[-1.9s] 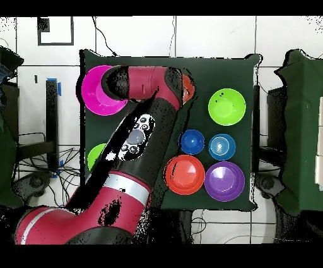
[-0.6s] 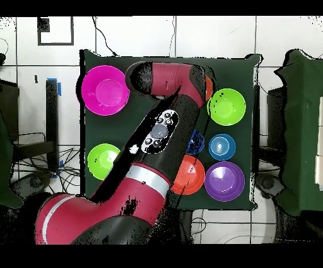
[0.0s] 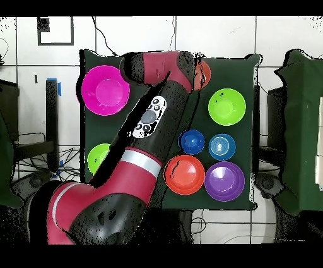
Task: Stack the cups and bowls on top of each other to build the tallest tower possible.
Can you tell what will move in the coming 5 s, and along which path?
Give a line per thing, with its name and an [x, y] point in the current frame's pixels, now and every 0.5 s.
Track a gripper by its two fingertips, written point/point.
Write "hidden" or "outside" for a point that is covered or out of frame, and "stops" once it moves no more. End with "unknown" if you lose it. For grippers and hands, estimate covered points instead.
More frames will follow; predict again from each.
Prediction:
red plastic cup: [196, 75] [194, 73] [193, 72] [192, 71] [190, 71] [185, 72] [180, 70] [178, 71] [173, 76] [168, 82] [175, 85]
gripper: [184, 68]/[184, 68] [182, 65]/[182, 65] [182, 66]/[182, 66] [181, 63]/[181, 63] [179, 64]/[179, 64] [173, 66]/[173, 66] [168, 63]/[168, 63] [167, 64]/[167, 64] [162, 70]/[162, 70] [158, 77]/[158, 77] [165, 78]/[165, 78]

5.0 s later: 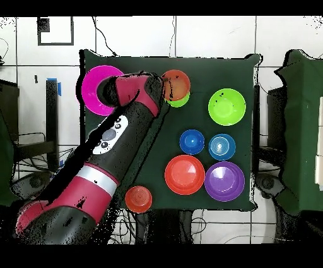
red plastic cup: [176, 85] [185, 88] [191, 90] [186, 96] [184, 99] [182, 95] [179, 90] [174, 84] [171, 83] stops
gripper: [165, 78]/[165, 78] [179, 77]/[179, 77] [180, 83]/[180, 83] [176, 89]/[176, 89] [175, 92]/[175, 92] [173, 87]/[173, 87] [170, 82]/[170, 82] [163, 76]/[163, 76] [161, 76]/[161, 76] [159, 76]/[159, 76] [159, 73]/[159, 73]

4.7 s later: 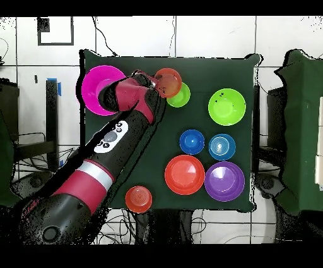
red plastic cup: [168, 83] [171, 84] [175, 86] [177, 87] [177, 92] [178, 95] [178, 95] [180, 93] [183, 91] [184, 92] [184, 95]
gripper: [158, 74]/[158, 74] [160, 74]/[160, 74] [165, 76]/[165, 76] [166, 77]/[166, 77] [168, 84]/[168, 84] [168, 87]/[168, 87] [168, 86]/[168, 86] [170, 83]/[170, 83] [173, 82]/[173, 82] [174, 84]/[174, 84] [173, 87]/[173, 87]

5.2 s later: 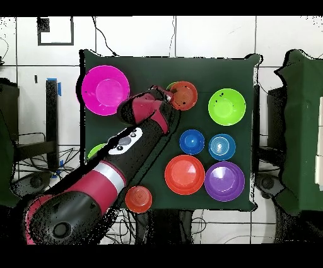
red plastic cup: [184, 96] [183, 94] [181, 92] [179, 91] [176, 90] [174, 90] stops
gripper: [174, 88]/[174, 88] [174, 88]/[174, 88] [172, 83]/[172, 83] [169, 82]/[169, 82] [167, 82]/[167, 82] [164, 82]/[164, 82] [163, 80]/[163, 80] [157, 73]/[165, 77] [157, 70]/[166, 74] [159, 72]/[167, 76] [161, 73]/[169, 77]

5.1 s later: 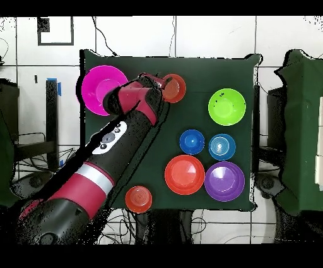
gripper: [161, 73]/[170, 77] [165, 76]/[165, 76] [164, 77]/[164, 77] [163, 77]/[163, 77] [159, 76]/[166, 79] [158, 75]/[166, 78] [159, 77]/[167, 80] [160, 78]/[168, 81] [156, 75]/[164, 78] [149, 71]/[158, 75] [157, 68]/[166, 73]

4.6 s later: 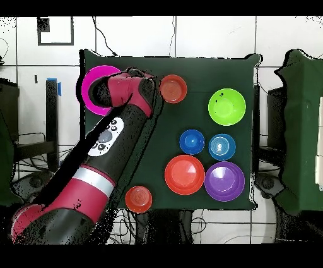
gripper: [149, 70]/[158, 75] [161, 68]/[170, 74] [169, 68]/[179, 73] [170, 70]/[179, 75] [177, 79]/[187, 84] [191, 90]/[201, 94] [199, 101]/[208, 105] [197, 104]/[207, 107] [198, 105]/[207, 108] [207, 107]/[216, 110] [211, 109]/[221, 112]

